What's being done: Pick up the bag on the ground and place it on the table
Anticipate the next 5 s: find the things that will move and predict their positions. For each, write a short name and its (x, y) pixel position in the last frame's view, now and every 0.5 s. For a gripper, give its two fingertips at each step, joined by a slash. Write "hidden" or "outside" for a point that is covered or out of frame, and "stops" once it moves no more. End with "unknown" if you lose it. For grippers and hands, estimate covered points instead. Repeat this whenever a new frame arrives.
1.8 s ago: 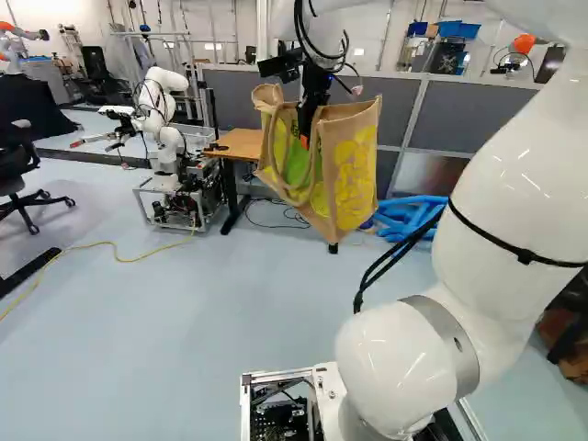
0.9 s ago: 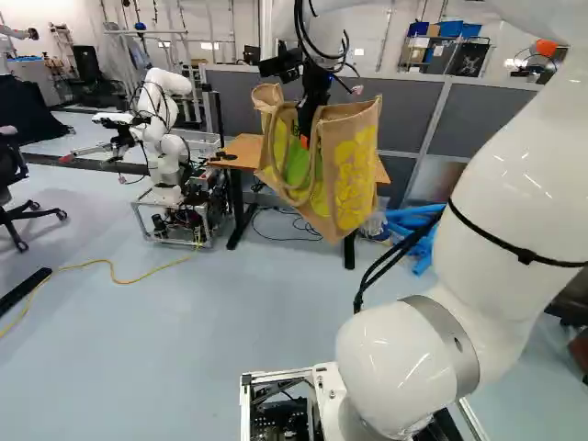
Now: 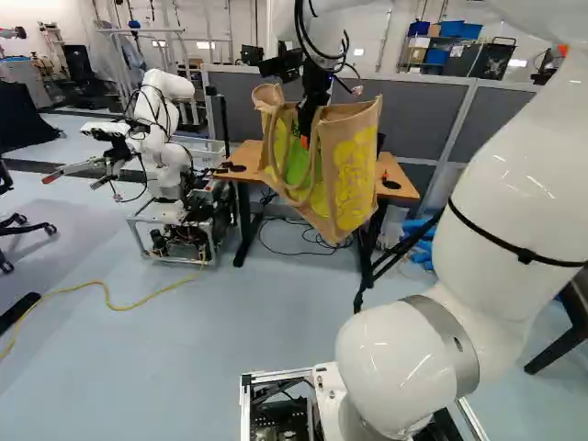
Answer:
burlap tote bag with yellow-green print: (322, 163) (322, 163) (322, 163) (322, 163) (320, 161) (321, 163) (320, 162) (319, 164) (318, 167) (316, 177) (313, 186)
robot's right gripper: (305, 148)/(306, 147) (305, 148)/(306, 147) (305, 148)/(306, 147) (305, 148)/(306, 147) (305, 148)/(306, 147) (305, 148)/(306, 147) (305, 148)/(306, 147) (305, 148)/(306, 147) (305, 152)/(306, 151) (303, 161)/(304, 161) (301, 170)/(302, 170)

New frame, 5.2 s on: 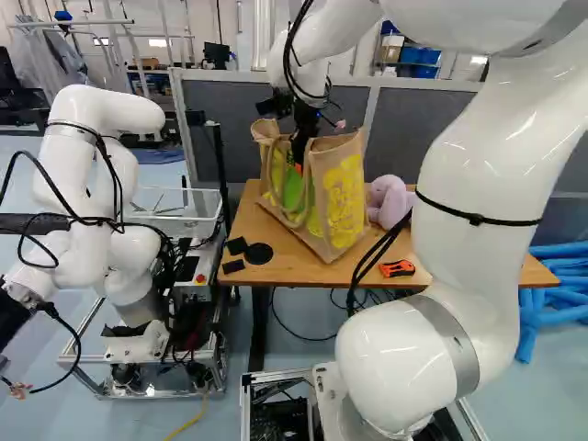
robot's right gripper: (301, 174)/(301, 173) (295, 181)/(296, 180) (294, 184)/(295, 184) (291, 186)/(297, 182) (282, 187)/(306, 172) (282, 187)/(307, 172) (283, 180)/(308, 165) (284, 174)/(311, 158) (281, 165)/(310, 152) (284, 154)/(315, 144) (290, 145)/(322, 135)

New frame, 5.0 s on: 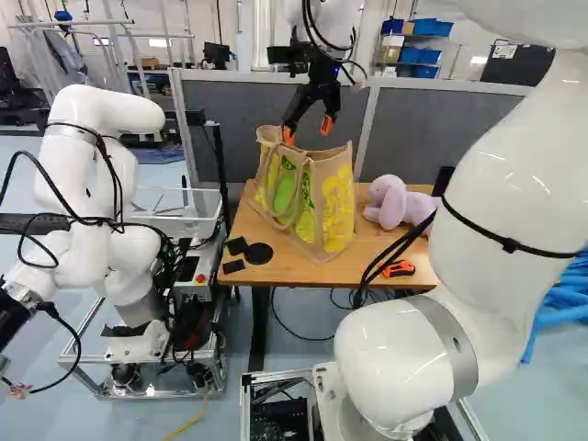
burlap tote bag with yellow-green print: (307, 195) (307, 195) (307, 195) (305, 191) (303, 185) (300, 178) (298, 171) (295, 164) (293, 157) (291, 152) (291, 152)
robot's right gripper: (290, 145)/(322, 135) (295, 134)/(328, 125) stops

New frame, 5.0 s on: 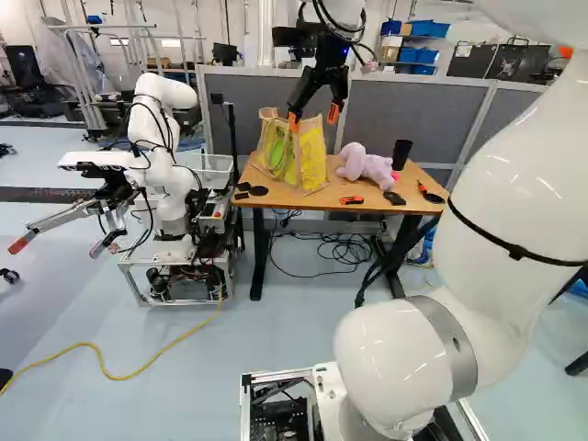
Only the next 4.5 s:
robot's right gripper: (295, 132)/(329, 124) (295, 134)/(328, 125) (294, 138)/(328, 129) (294, 146)/(328, 135) (294, 155)/(328, 145) (294, 165)/(329, 155) (296, 175)/(332, 167) (299, 184)/(336, 177) (301, 190)/(339, 186) (302, 194)/(341, 191)

